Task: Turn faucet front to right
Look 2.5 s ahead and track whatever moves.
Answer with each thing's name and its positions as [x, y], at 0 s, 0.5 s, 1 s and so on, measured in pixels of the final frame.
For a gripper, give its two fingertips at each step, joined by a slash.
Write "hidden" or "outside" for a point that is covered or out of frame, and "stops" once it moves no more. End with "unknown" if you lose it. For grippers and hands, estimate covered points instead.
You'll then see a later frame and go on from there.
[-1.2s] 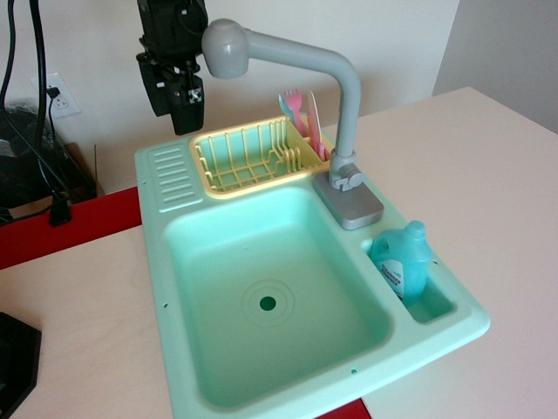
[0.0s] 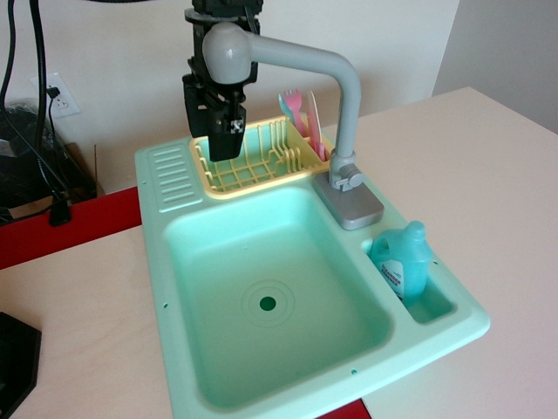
grey toy faucet: [301, 82] [309, 90] [318, 97] [324, 103] stops
black robot gripper: [225, 158]/[201, 134] [219, 177]/[195, 150] [214, 196]/[189, 165] [197, 203]/[171, 170] [136, 160]/[109, 135] [112, 156]/[88, 132]

